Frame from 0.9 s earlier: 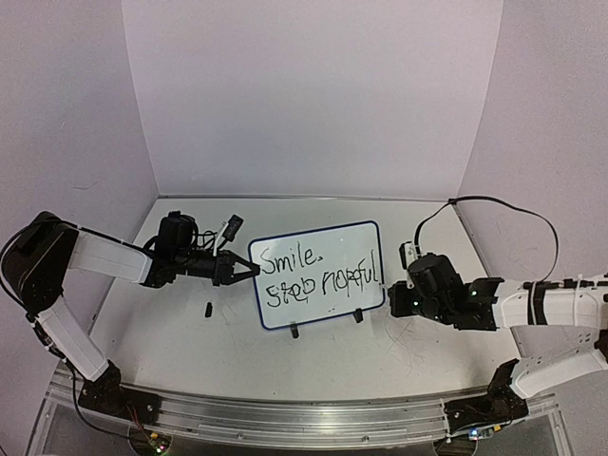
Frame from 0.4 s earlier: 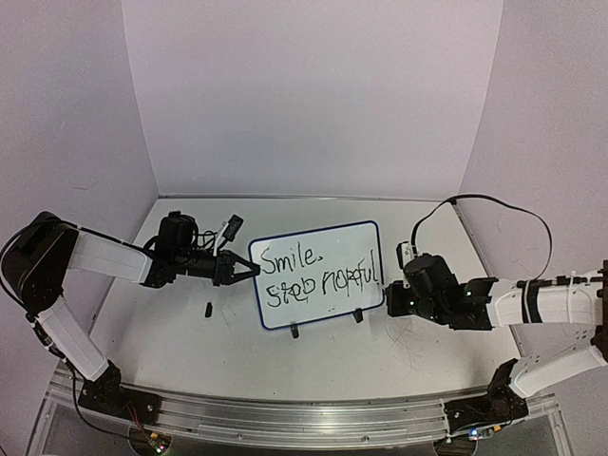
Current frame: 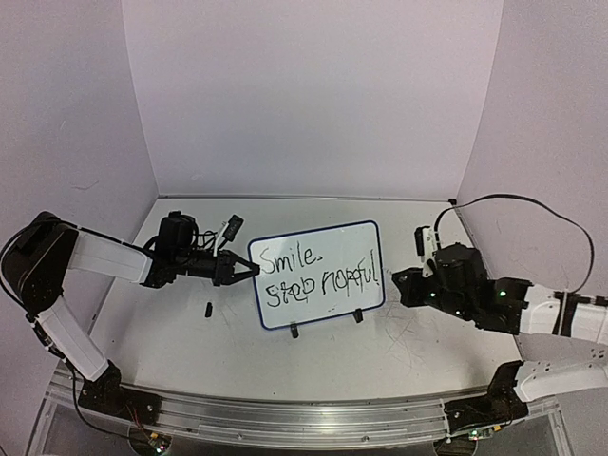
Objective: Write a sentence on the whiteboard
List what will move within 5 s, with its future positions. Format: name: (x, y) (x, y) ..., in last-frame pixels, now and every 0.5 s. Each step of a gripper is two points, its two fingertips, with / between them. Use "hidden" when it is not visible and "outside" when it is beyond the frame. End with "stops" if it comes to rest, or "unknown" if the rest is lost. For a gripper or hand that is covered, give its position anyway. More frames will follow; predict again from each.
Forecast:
white marker pen: (407, 281) (408, 271) (408, 263) (411, 257) (391, 243) (351, 221) (294, 217) (264, 215) (260, 218) (257, 221) (255, 228)
black marker cap: (208, 310) (208, 310) (208, 310) (208, 310) (208, 281) (208, 228) (223, 211) (229, 218) (229, 225) stops
left gripper: (259, 267)/(259, 273) (255, 255)/(255, 261) (228, 286)/(221, 291) (214, 306)/(205, 308) (212, 282)/(205, 282) (212, 227)/(207, 227) (228, 209)/(224, 211) (234, 215)/(231, 218) (234, 222)/(231, 226) (234, 225)/(232, 229) (239, 232)/(236, 236)
right gripper: (392, 278)/(396, 274) (399, 271)/(403, 266) (400, 263)/(403, 258) (402, 257)/(406, 252) (383, 244)/(387, 239) (344, 223)/(345, 217) (288, 221)/(288, 214) (258, 218)/(258, 212) (254, 222)/(254, 216) (251, 225)/(251, 219) (248, 232)/(248, 226)

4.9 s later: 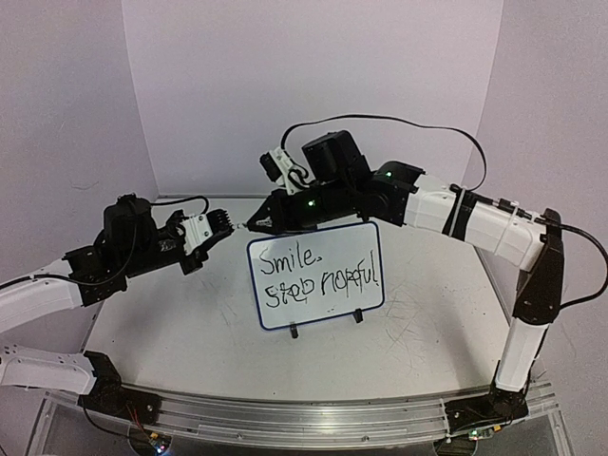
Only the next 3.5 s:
white marker pen: (253, 224) (262, 237) (269, 247) (286, 270) (366, 239) hidden (408, 303) (407, 304)
black marker cap: (228, 229) hidden hidden (266, 273) (354, 235) hidden hidden (406, 287)
left gripper: (234, 228)/(231, 231) (252, 244)/(250, 248) (274, 255)/(272, 260) (252, 233)/(248, 235) (221, 207)/(212, 209) (218, 195)/(203, 197) (208, 180)/(190, 184) (185, 141)/(165, 148)
right gripper: (247, 228)/(247, 222) (252, 243)/(251, 238) (254, 252)/(252, 247) (268, 263)/(267, 257) (359, 241)/(363, 236) (407, 263)/(413, 261) (401, 306)/(410, 306) (428, 228)/(439, 223)

